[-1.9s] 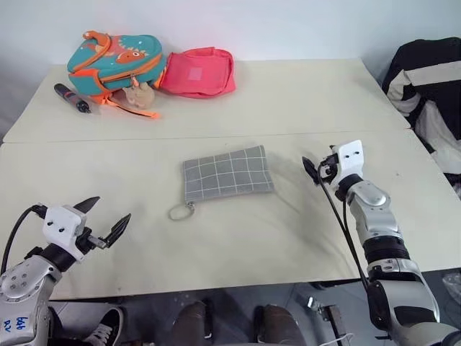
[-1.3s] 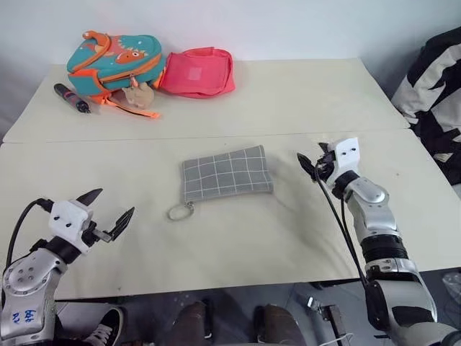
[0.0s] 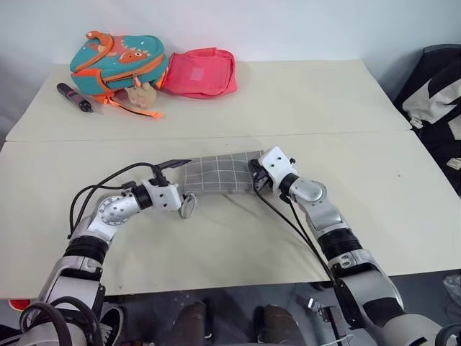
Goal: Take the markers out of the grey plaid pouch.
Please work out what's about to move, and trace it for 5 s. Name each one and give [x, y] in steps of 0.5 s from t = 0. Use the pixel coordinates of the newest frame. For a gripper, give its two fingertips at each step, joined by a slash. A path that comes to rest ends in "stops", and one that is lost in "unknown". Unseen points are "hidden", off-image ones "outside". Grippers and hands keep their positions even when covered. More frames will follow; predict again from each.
grey plaid pouch: [227, 172] [227, 172] [231, 168] [235, 163] [236, 162] [236, 162] [234, 164] [224, 164] [230, 163] [240, 167] [247, 170]
left gripper: [192, 160]/[195, 195] [199, 168]/[197, 174] [205, 169]/[205, 175] [211, 171]/[212, 175] [212, 171]/[214, 175] [212, 171]/[214, 175] [209, 173]/[210, 177] [194, 174]/[196, 179] [194, 172]/[197, 175] [208, 173]/[211, 176] [221, 177]/[223, 180]
right gripper: [250, 164]/[253, 160] [249, 164]/[251, 160] [236, 189]/[243, 180] [224, 214]/[235, 199] [208, 209]/[218, 199] [224, 196]/[228, 191] [265, 174]/[267, 172] [289, 169]/[290, 167] [286, 175]/[295, 161] [257, 173]/[261, 167] [245, 174]/[248, 170]

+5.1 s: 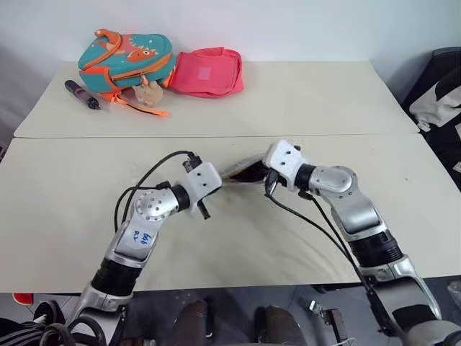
grey plaid pouch: [249, 171] [252, 173] [254, 174] [257, 176] [261, 178] [264, 181] [259, 185] [257, 188] [260, 192] [261, 194] [262, 190]
left gripper: [224, 178]/[225, 182] [227, 179]/[228, 182] [228, 180]/[230, 183] [231, 180]/[232, 184] [233, 181]/[235, 184] [236, 183]/[237, 187] [230, 187]/[232, 190] [228, 190]/[229, 193] [232, 195]/[233, 199] [235, 196]/[236, 200] [238, 190]/[240, 193]
right gripper: [245, 175]/[248, 170] [240, 179]/[245, 172] [240, 178]/[247, 169] [243, 180]/[250, 171] [246, 182]/[252, 172] [247, 185]/[254, 175] [242, 187]/[251, 177] [240, 188]/[249, 179] [243, 191]/[251, 182] stops

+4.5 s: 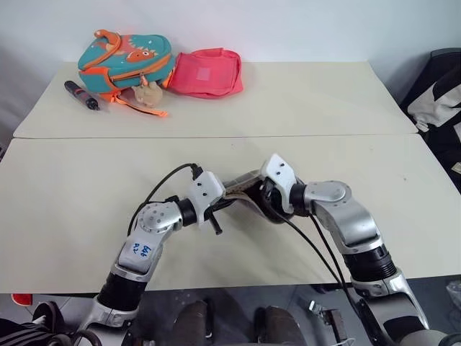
grey plaid pouch: [261, 194] [262, 190] [263, 186] [262, 186] [259, 188] [254, 190] [256, 192] [263, 190] [264, 186] [269, 182] [288, 194]
left gripper: [235, 196]/[236, 200] [238, 190]/[240, 193] [241, 184]/[243, 187] [241, 179]/[243, 183] [238, 180]/[240, 184] [232, 184]/[233, 187] [230, 192]/[232, 196] [233, 194]/[234, 197] [236, 198]/[236, 201] [241, 192]/[241, 195] [264, 208]/[264, 210]
right gripper: [244, 192]/[252, 183] [245, 191]/[251, 180] [245, 190]/[251, 178] [244, 194]/[250, 177] [241, 200]/[248, 181] [231, 202]/[243, 185] [240, 218]/[249, 200] [252, 202]/[255, 184] [258, 197]/[261, 181] [267, 195]/[271, 172] [275, 193]/[276, 173]

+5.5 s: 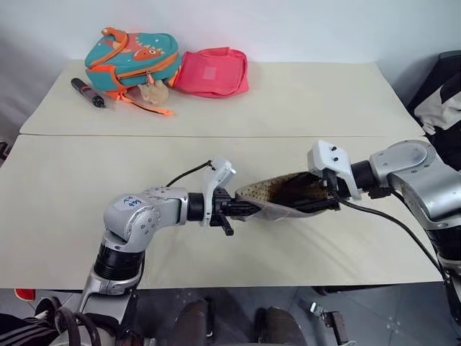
black and red marker: hidden hidden hidden hidden hidden hidden [278, 200] [272, 136] [318, 176] stops
right gripper: [287, 210]/[280, 195] [285, 208]/[281, 194] [283, 210]/[279, 198] [279, 209]/[277, 201] [279, 208]/[277, 201] [279, 206]/[277, 201] [278, 200]/[277, 196] [275, 144]/[274, 133] [318, 179]/[318, 174] [315, 185]/[320, 171] [298, 187]/[299, 168]

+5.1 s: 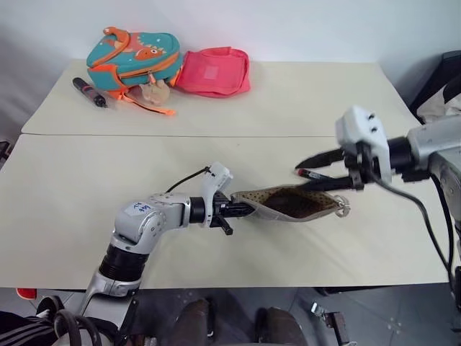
grey plaid pouch: [286, 204] [285, 202] [282, 198] [276, 193] [272, 193] [269, 194] [266, 193] [270, 192] [276, 193] [271, 194] [264, 191]
left gripper: [254, 208]/[255, 210] [254, 207]/[255, 210] [254, 206]/[254, 209] [257, 203]/[257, 206] [255, 204]/[255, 207] [254, 205]/[254, 207] [250, 204]/[250, 207] [253, 202]/[253, 204] [254, 201]/[254, 204] [246, 201]/[246, 204] [239, 193]/[239, 196]
right gripper: [295, 187]/[295, 168] [288, 213]/[282, 199] [277, 207]/[273, 194] [265, 205]/[263, 192] [260, 204]/[259, 192] [256, 203]/[255, 193] [253, 201]/[252, 195] [259, 199]/[259, 194] [270, 195]/[269, 190] [270, 191]/[270, 184] [269, 182]/[272, 171]

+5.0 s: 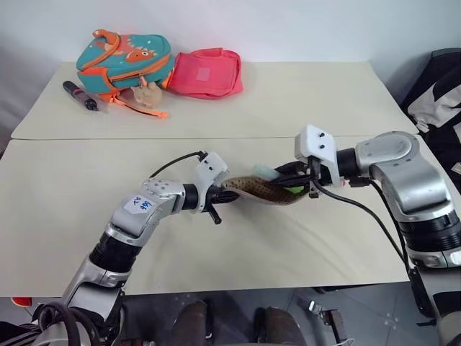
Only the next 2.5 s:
grey plaid pouch: [264, 191] [236, 162] [212, 144] [190, 151] [144, 153] [142, 156]
green highlighter: [278, 180] [310, 138] [305, 192] [308, 192] hidden [306, 191]
left gripper: [239, 193]/[239, 196] [208, 171]/[209, 174] [179, 151]/[181, 155] [162, 158]/[165, 162] [122, 168]/[130, 175] [108, 167]/[140, 188]
right gripper: [269, 182]/[272, 171] [300, 140]/[307, 130] [292, 189]/[298, 176] [258, 175]/[269, 157] [250, 188]/[261, 172] [297, 166]/[313, 155]

